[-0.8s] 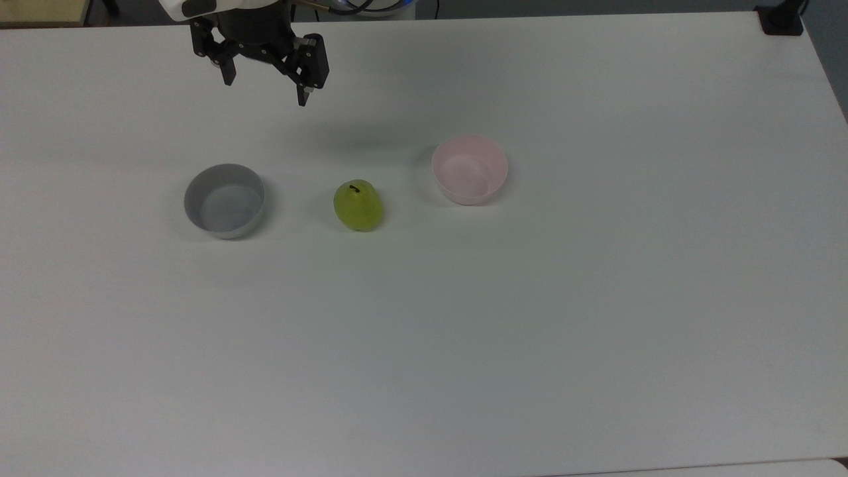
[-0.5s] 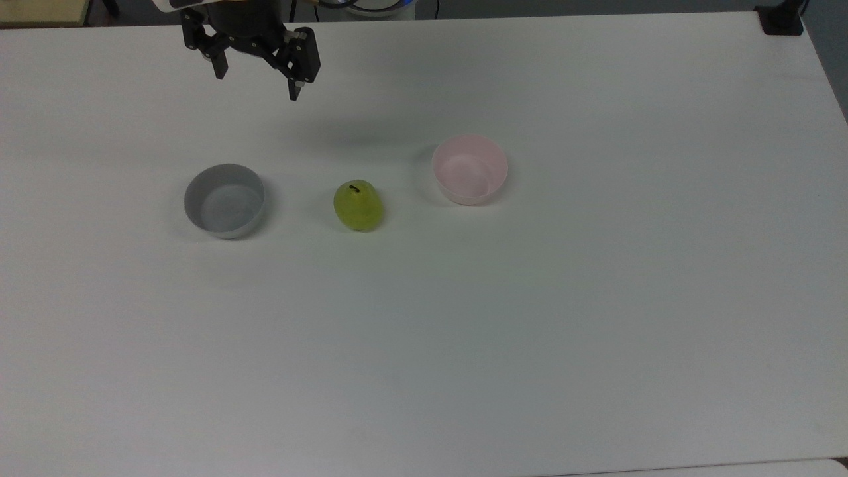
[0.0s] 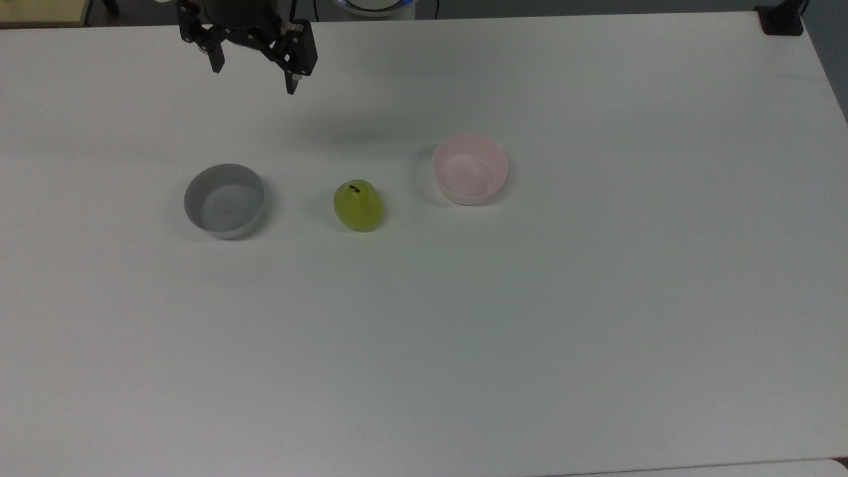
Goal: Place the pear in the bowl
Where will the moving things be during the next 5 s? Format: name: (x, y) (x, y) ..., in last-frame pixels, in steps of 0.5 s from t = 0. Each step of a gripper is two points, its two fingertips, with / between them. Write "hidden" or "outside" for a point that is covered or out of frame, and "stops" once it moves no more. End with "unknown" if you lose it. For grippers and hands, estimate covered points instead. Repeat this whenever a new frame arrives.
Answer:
green pear: (358, 205) (358, 205) (358, 205) (358, 205) (358, 205) (359, 206) (344, 190) (321, 163) (357, 137) (456, 123) (477, 130)
gripper: (220, 78)/(289, 94) (218, 82)/(289, 96) (275, 119)/(344, 127) (334, 187)/(394, 187) (332, 204)/(388, 197) (329, 211)/(380, 203) (329, 214)/(369, 207) (290, 163)/(339, 157) (328, 141)/(378, 133) (440, 123)/(483, 111) (453, 133)/(492, 119)

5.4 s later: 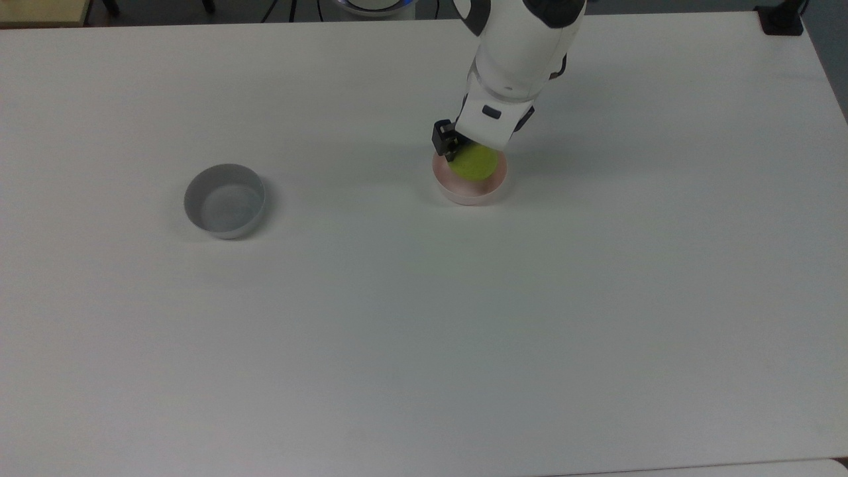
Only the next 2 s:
green pear: (473, 155) (469, 164) (468, 172) stops
gripper: (448, 160)/(484, 147) (444, 169)/(480, 155) (439, 168)/(486, 151) (413, 138)/(469, 125) (329, 84)/(399, 79)

